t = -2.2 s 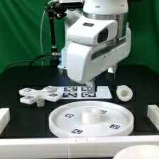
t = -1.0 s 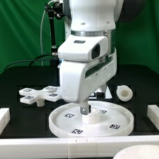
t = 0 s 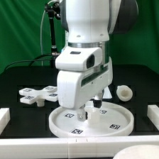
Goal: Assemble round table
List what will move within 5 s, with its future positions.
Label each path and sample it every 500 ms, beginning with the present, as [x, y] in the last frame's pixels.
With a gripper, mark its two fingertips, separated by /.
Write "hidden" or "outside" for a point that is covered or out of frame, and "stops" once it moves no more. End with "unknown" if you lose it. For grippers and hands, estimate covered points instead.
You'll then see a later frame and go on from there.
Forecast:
white round tabletop: [91, 120] [91, 120] [97, 121] [102, 121] [108, 121] [112, 121] stops
gripper: [84, 119]/[96, 108] [85, 124]/[96, 114] [87, 123]/[94, 115] [94, 124]/[101, 117] [104, 125]/[111, 117] [107, 125]/[113, 117] [95, 114]/[107, 103] [102, 95]/[117, 87] [102, 96]/[120, 89] [106, 93]/[130, 91] [114, 92]/[139, 91]

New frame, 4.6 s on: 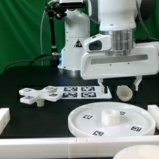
white cylindrical table leg: [124, 93] [124, 93] [124, 93] [124, 93] hidden hidden [126, 81] [128, 79] [127, 79] [125, 79] [124, 79]
gripper: [108, 93]/[133, 91] [115, 92]/[139, 91] [117, 91]/[140, 89] [116, 91]/[138, 90] [114, 96]/[136, 95] [116, 97]/[133, 96] [117, 95]/[131, 93] [121, 83]/[136, 79] [120, 88]/[135, 83] [121, 82]/[138, 78] [115, 78]/[132, 74]

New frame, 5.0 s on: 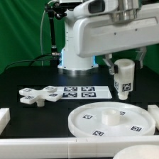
white round tabletop: [112, 121] [112, 121] [112, 121] [112, 121] [112, 121] [111, 121] [109, 121] [107, 121] [107, 121] stops
white cylindrical table leg: [124, 79] [121, 83] [109, 85] [108, 89] [110, 91] [112, 93] [110, 96] [108, 98] [107, 99] [106, 99] [105, 99]
gripper: [115, 78]/[132, 74] [114, 73]/[132, 70] [102, 75]/[120, 73] [101, 79]/[118, 77] [105, 82]/[121, 80] [106, 83]/[122, 81] [105, 87]/[121, 85] [101, 90]/[117, 88] [94, 89]/[119, 87] [88, 76]/[116, 74] [88, 80]/[115, 77]

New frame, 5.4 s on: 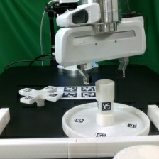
white round tabletop: [106, 122] [106, 122] [106, 122] [108, 122] [113, 123] stops
white cylindrical table leg: [105, 99] [105, 99] [105, 99] [106, 99] [111, 100] [111, 100] [113, 100] [114, 100] [113, 100] stops
gripper: [91, 83]/[117, 78] [88, 88]/[114, 83] [96, 88]/[112, 85] [96, 88]/[112, 85] [101, 88]/[119, 86] [102, 87]/[119, 88] [108, 85]/[118, 89] [114, 85]/[119, 90] [110, 83]/[124, 90] [105, 85]/[129, 88] [99, 90]/[129, 88]

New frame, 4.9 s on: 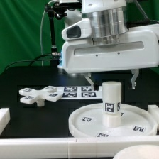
gripper: [99, 90]/[129, 88] [99, 92]/[128, 86] [103, 93]/[125, 85] [107, 94]/[120, 85] [115, 96]/[115, 86] [116, 97]/[110, 87] [114, 95]/[111, 89] [110, 96]/[116, 90] [107, 95]/[118, 90] [104, 95]/[120, 91] [102, 93]/[121, 93]

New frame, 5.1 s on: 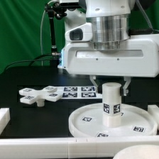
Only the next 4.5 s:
gripper: [103, 93]/[121, 94] [107, 92]/[121, 96] [109, 92]/[118, 97] [106, 91]/[122, 98] [102, 92]/[128, 95] [98, 94]/[128, 92] [101, 96]/[128, 90] [106, 98]/[124, 89] [110, 101]/[116, 90] [116, 102]/[108, 91]

